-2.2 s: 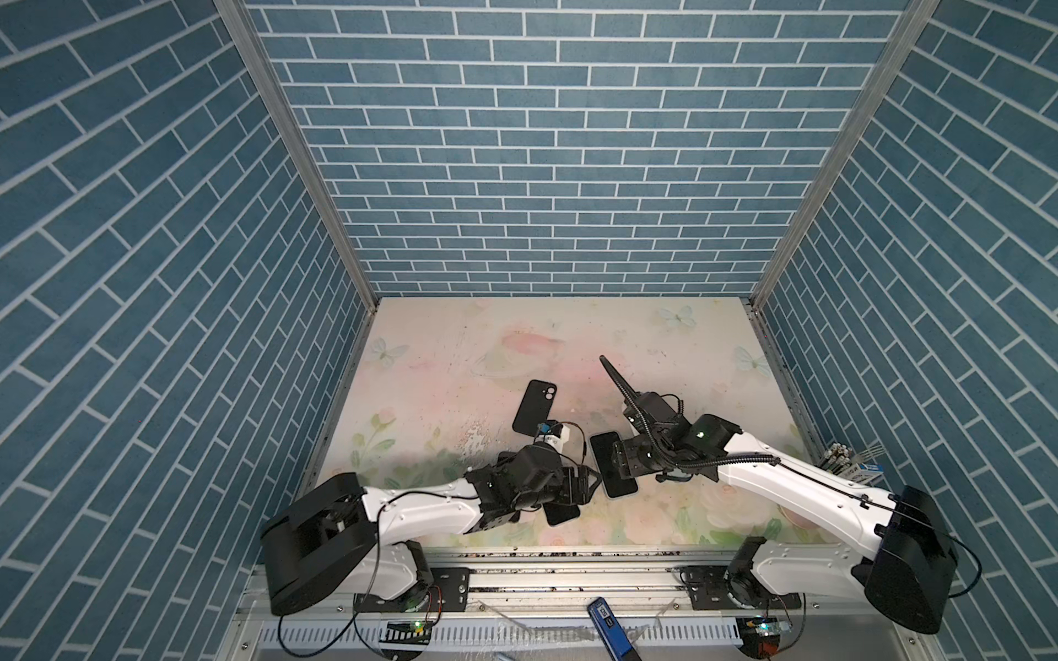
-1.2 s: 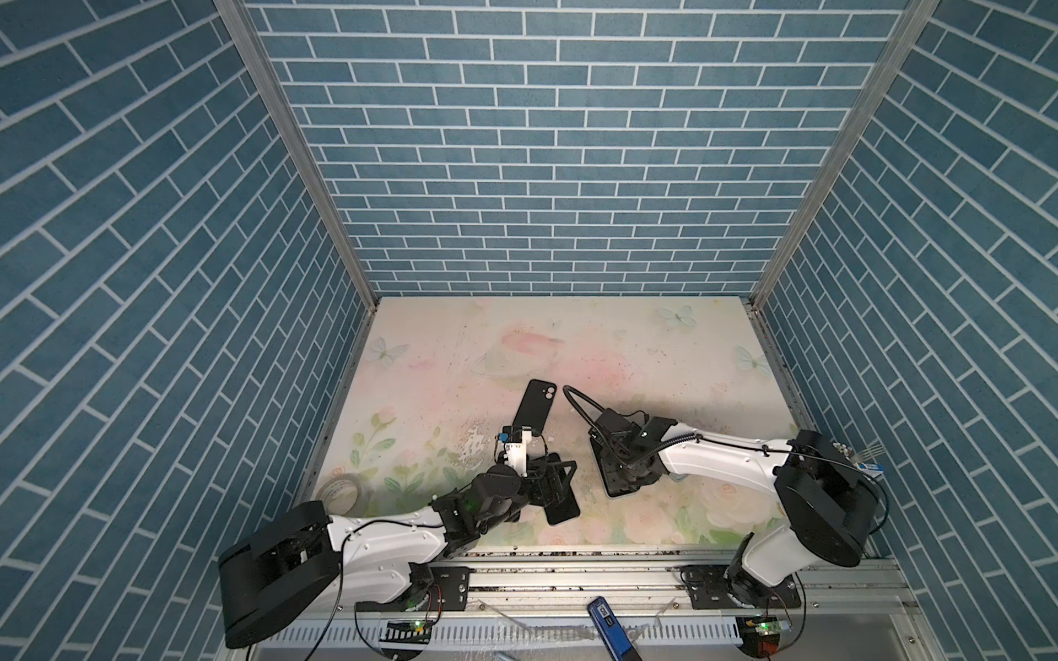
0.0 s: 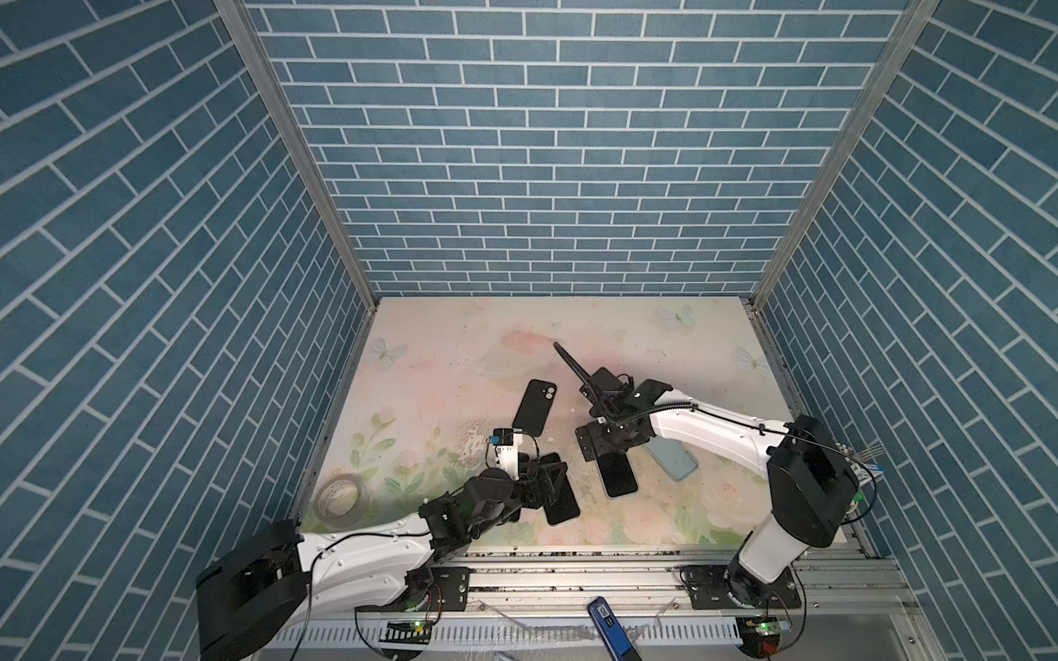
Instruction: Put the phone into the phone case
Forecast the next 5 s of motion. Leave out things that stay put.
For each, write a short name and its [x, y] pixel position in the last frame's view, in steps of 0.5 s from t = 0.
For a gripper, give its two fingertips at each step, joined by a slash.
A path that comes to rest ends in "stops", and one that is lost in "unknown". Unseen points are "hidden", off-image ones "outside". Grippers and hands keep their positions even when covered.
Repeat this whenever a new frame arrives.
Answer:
black smartphone: [613, 464] [613, 464] [613, 464] [606, 423] [600, 387] stops
light blue phone case: [666, 448] [666, 448] [666, 448] [666, 448] [666, 448] [666, 448] [666, 448] [666, 448] [651, 449] [631, 450] [608, 453]
robot's left gripper: [537, 465]/[566, 466] [499, 419]/[548, 430] [455, 454]/[501, 475] [451, 453]/[498, 472] [448, 453]/[495, 471] [443, 451]/[491, 467] stops
robot's right gripper: [585, 449]/[622, 438] [599, 480]/[636, 470] [598, 474]/[630, 466] [594, 440]/[623, 434] [586, 388]/[612, 382] [585, 388]/[618, 378] [638, 423]/[674, 417] [666, 436]/[694, 440] [667, 445]/[674, 446] [642, 453]/[643, 453] [624, 447]/[624, 447]

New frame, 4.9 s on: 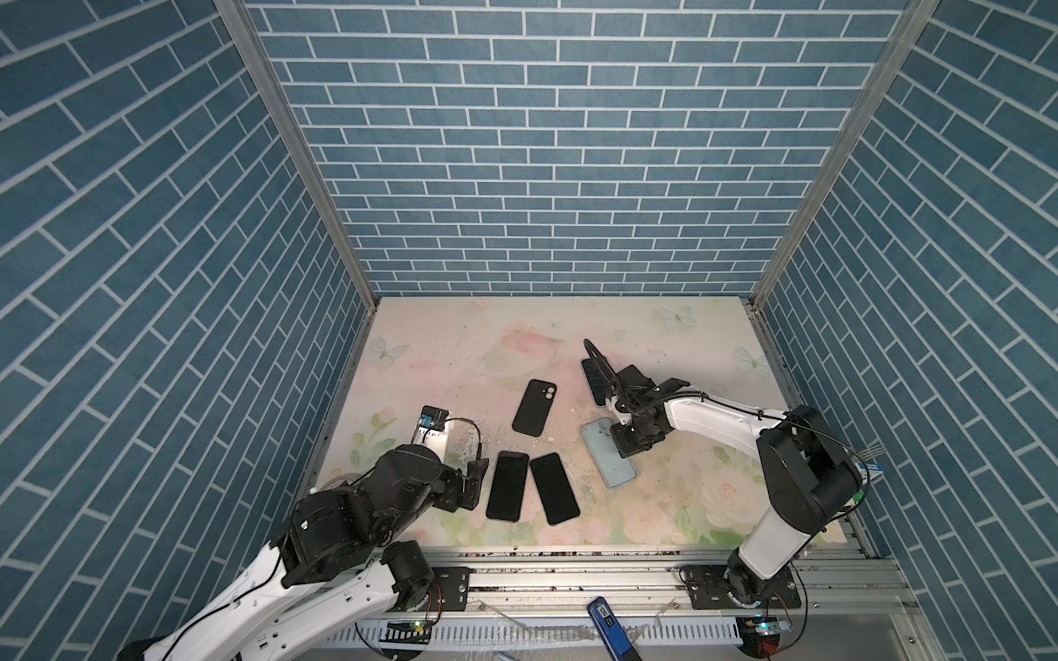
black smartphone: [555, 487] [555, 487] [555, 487] [555, 487] [555, 487] [555, 487] [556, 488] [563, 486] [588, 464] [596, 462] [599, 457]
robot's left gripper: [440, 449]/[488, 463] [440, 449]/[488, 463] [440, 449]/[488, 463] [440, 449]/[487, 463] [439, 450]/[487, 464] [439, 450]/[486, 464] [437, 450]/[485, 464] [438, 450]/[486, 464] [438, 448]/[486, 461] [445, 429]/[492, 449] [514, 431]/[546, 445]
robot's right gripper: [624, 449]/[624, 448] [622, 449]/[622, 448] [610, 451]/[623, 444] [573, 481]/[594, 465] [548, 502]/[583, 481] [533, 507]/[570, 487] [541, 503]/[570, 488] [551, 500]/[574, 479] [592, 472]/[606, 444] [604, 480]/[615, 451] [602, 468]/[615, 438]

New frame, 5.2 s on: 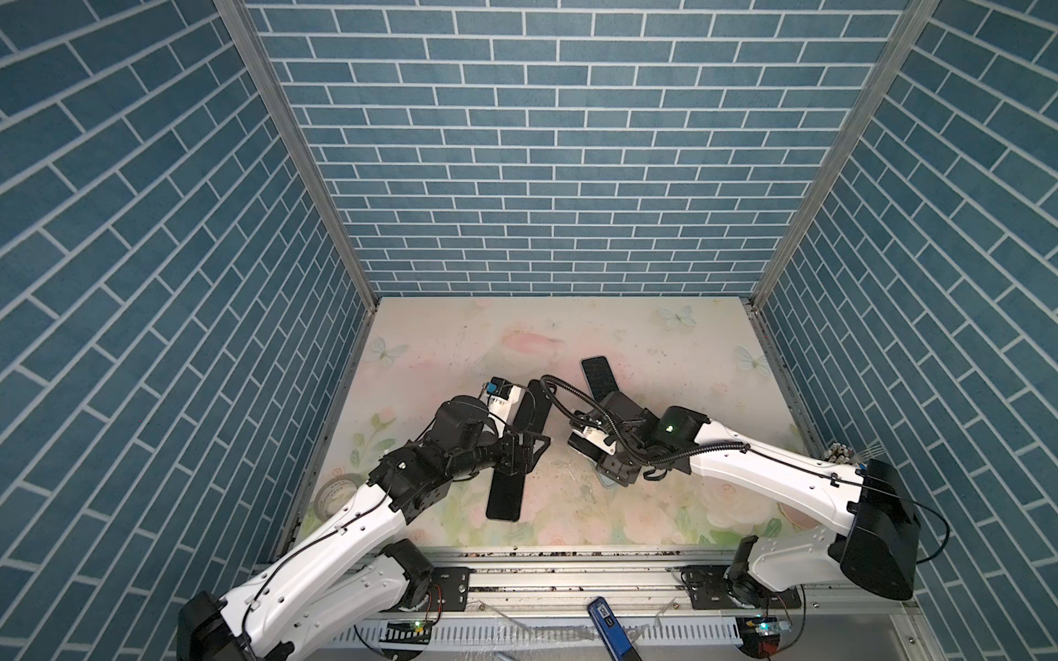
black smartphone: [600, 454] [597, 463] [591, 463] [588, 463] [587, 463] [583, 458] [573, 447] [563, 436] [561, 428] [564, 421] [569, 411]
robot's left gripper: [519, 431]/[549, 441] [531, 433]/[550, 429] [546, 433]/[559, 427] [558, 440]/[569, 435] [568, 443]/[574, 440] [575, 442]/[577, 441] [557, 438]/[559, 437] [540, 426]/[542, 426] [536, 421]/[539, 421] [540, 414]/[541, 413] [544, 406]/[546, 405]
robot's right gripper: [605, 467]/[618, 437] [602, 478]/[615, 447] [597, 484]/[609, 451] [594, 481]/[606, 447] [593, 481]/[604, 448] [594, 481]/[607, 447] [595, 459]/[619, 416] [633, 413]/[671, 394] [639, 400]/[653, 410] [633, 396]/[636, 409] [614, 400]/[614, 409]

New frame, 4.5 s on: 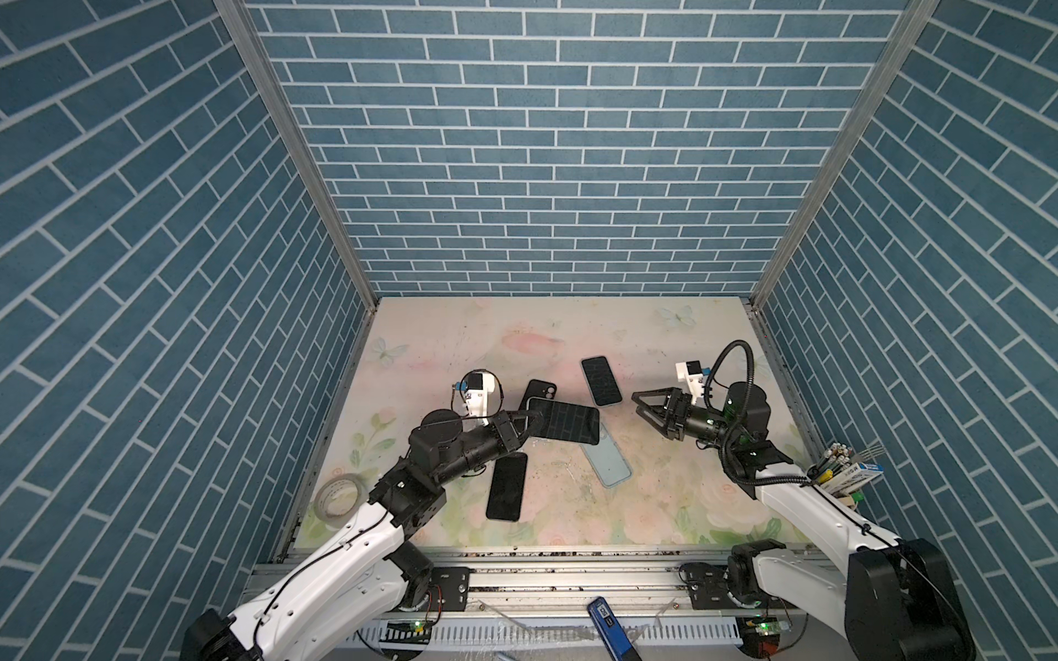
black smartphone: [564, 421] [569, 411] [570, 411] [570, 411] [569, 411] [567, 413] [585, 405] [633, 376] [654, 371] stops
robot's left gripper: [540, 414]/[541, 413] [544, 406]/[546, 405] [545, 406]/[546, 405] [543, 407]/[544, 406] [541, 406]/[542, 405] [540, 404]/[541, 403] [533, 412]/[540, 405] [542, 416]/[557, 413] [575, 405]/[588, 408] [581, 421]/[592, 425] [581, 427]/[588, 430]
robot's right gripper: [633, 396]/[636, 409] [614, 400]/[614, 409] [603, 397]/[599, 405] [595, 401]/[591, 406] [593, 406]/[590, 409] [590, 408]/[589, 409] [596, 402]/[595, 403] [660, 369]/[659, 370] [673, 376]/[673, 378] stops

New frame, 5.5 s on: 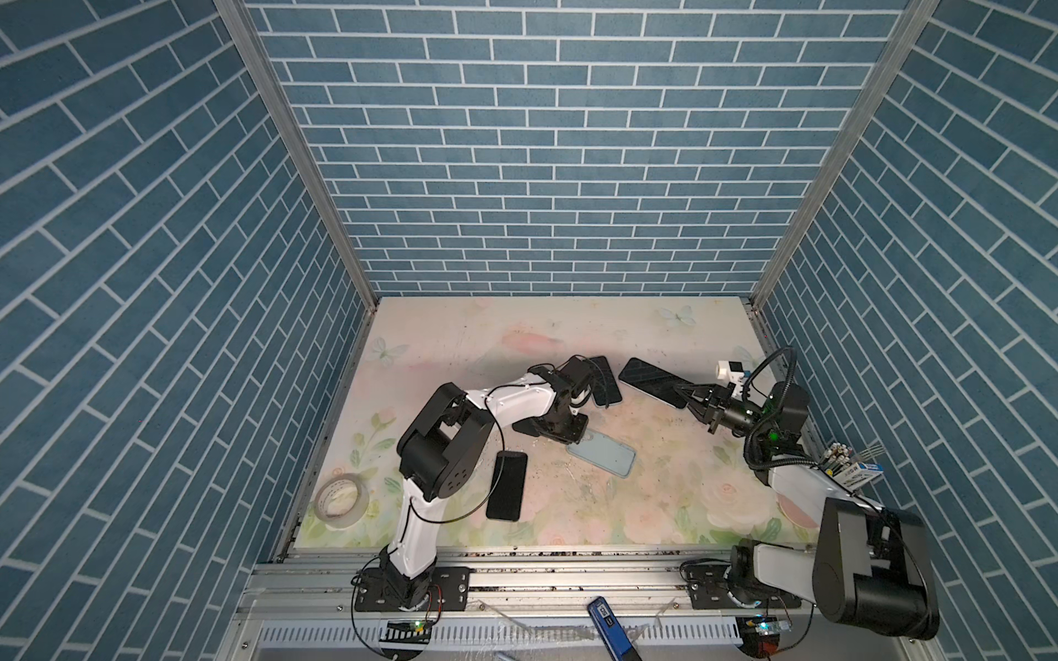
black smartphone: [656, 382] [641, 418] [624, 449] [610, 468] [603, 476] [603, 480] [598, 483] [589, 481] [582, 479] stops
light blue phone case: [602, 451] [582, 471] [579, 482] [579, 489] [579, 489] [579, 490] [579, 491] [580, 495] [581, 500] [580, 496] [581, 491]
robot's left gripper: [570, 440]/[572, 441] [544, 468]/[545, 468] [542, 485]/[547, 486] [543, 482]/[555, 482] [545, 477]/[558, 475] [539, 482]/[553, 480] [543, 484]/[556, 481] stops
robot's right gripper: [676, 386]/[675, 388] [653, 415]/[653, 416] [640, 445]/[641, 446] [621, 468]/[623, 469] [614, 468]/[615, 469] [612, 473]/[614, 474] [609, 477]/[610, 478] [602, 476]/[603, 476] [596, 474]/[598, 474] stops

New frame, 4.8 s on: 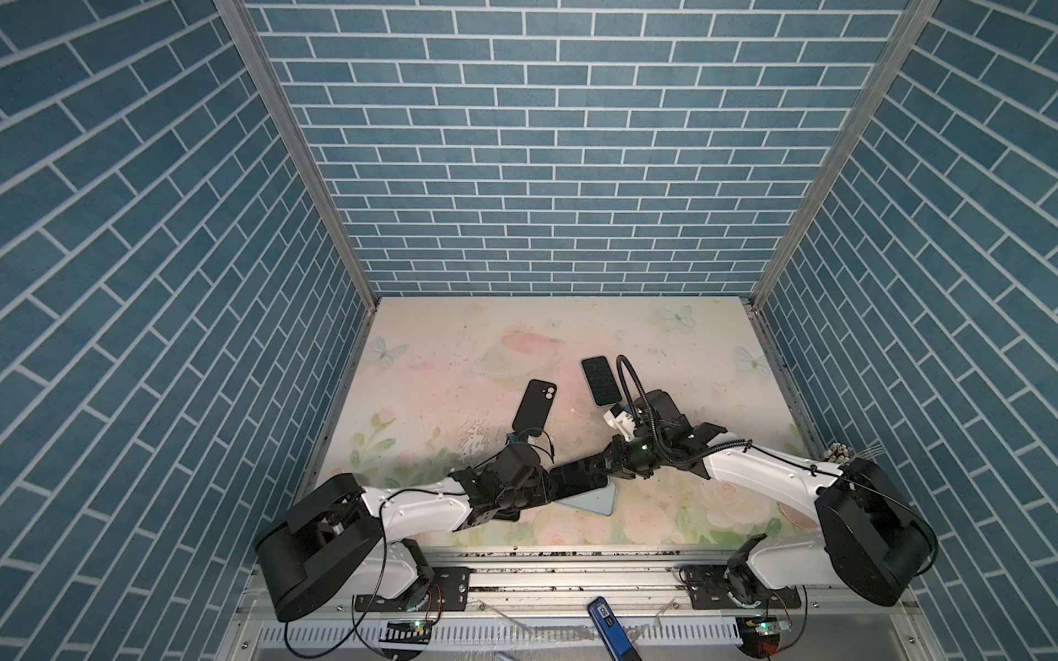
robot's right gripper: [590, 470]/[592, 470] [591, 466]/[592, 467] [586, 466]/[588, 467] [587, 466]/[589, 467] [589, 467]/[591, 467] [588, 467]/[590, 468] [595, 477]/[603, 479] [599, 481]/[608, 484] [604, 484]/[614, 487] [608, 484]/[619, 486] [613, 490]/[620, 491]

